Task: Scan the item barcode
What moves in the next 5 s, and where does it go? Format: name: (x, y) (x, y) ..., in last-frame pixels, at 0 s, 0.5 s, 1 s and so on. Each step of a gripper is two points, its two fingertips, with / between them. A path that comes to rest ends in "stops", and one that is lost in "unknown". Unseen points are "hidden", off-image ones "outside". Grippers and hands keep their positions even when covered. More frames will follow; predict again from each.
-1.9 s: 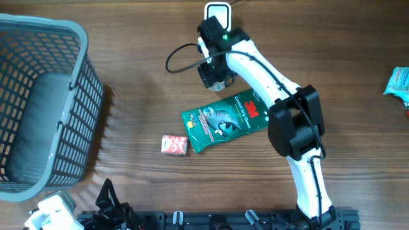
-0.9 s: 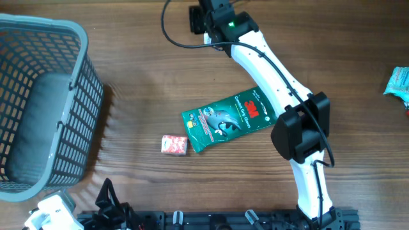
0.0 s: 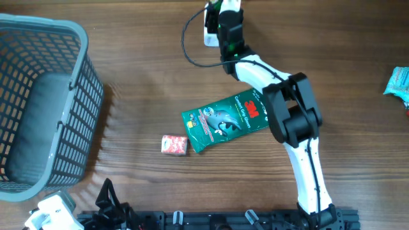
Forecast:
small bottle with green cap: (219, 9) (250, 20) (370, 71) (388, 101) stops
green 3M gloves package: (231, 118) (231, 118) (231, 118) (230, 118) (228, 117) (226, 116) (246, 148) (242, 147) (233, 134) (231, 128) (222, 117)
robot's right gripper: (210, 4)/(229, 4) (229, 1)/(250, 3) (373, 77)/(387, 92) (389, 29)/(408, 62) (254, 102)/(270, 128) (258, 118)/(258, 118) (294, 153)/(294, 154) (270, 149)/(270, 149) (265, 119)/(271, 125) (221, 102)/(239, 122) (228, 110)/(229, 110)

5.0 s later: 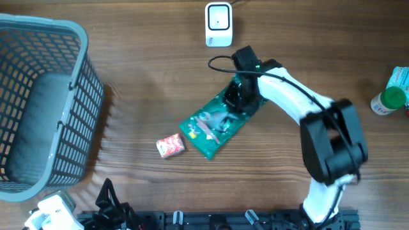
green 3M gloves package: (222, 117) (243, 120) (243, 120) (218, 104) (201, 91) (197, 92) (200, 66) (194, 31) (203, 11) (200, 15) (254, 28)
robot's right gripper: (228, 110)/(229, 110) (234, 112)/(255, 103) (232, 129)/(246, 122) (205, 110)/(206, 110) (199, 97)/(199, 97) (197, 97)/(197, 97) (205, 97)/(205, 97) (187, 34)/(188, 33) outside (200, 17)/(200, 16) (326, 6)/(327, 6)

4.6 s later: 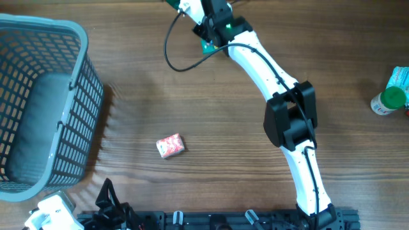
green 3M gloves package: (198, 17) (267, 31) (337, 46) (378, 54) stops
small pink and white packet: (170, 146) (170, 146) (170, 146) (170, 146) (167, 145) (146, 95) (148, 76) (169, 57) (192, 36) (215, 15) (320, 88)
robot's right gripper: (201, 16)/(202, 15) (360, 25)/(360, 25) (297, 8)/(328, 12) (170, 145)/(187, 138) (174, 153)/(174, 153) (160, 86)/(160, 85) (154, 75)/(154, 74) (195, 83)/(195, 83) (207, 30)/(207, 30) (216, 26)/(216, 27) (330, 91)/(330, 91)

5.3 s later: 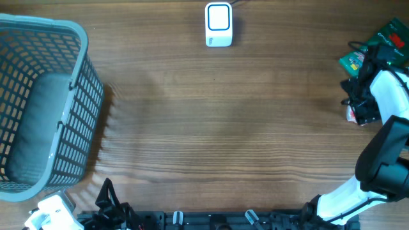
robot's left gripper: (67, 198)/(107, 180) (67, 198)/(107, 180) (67, 198)/(107, 180) (67, 198)/(107, 180) (67, 198)/(107, 180) (67, 198)/(107, 180) (51, 157)/(97, 148) (107, 120)/(140, 121) (106, 123)/(138, 121) (102, 123)/(134, 119) (87, 128)/(119, 118)
robot's right gripper: (350, 93)/(362, 120) (373, 100)/(391, 134) (357, 112)/(406, 108) (310, 111)/(343, 111) (303, 115)/(334, 119) stops

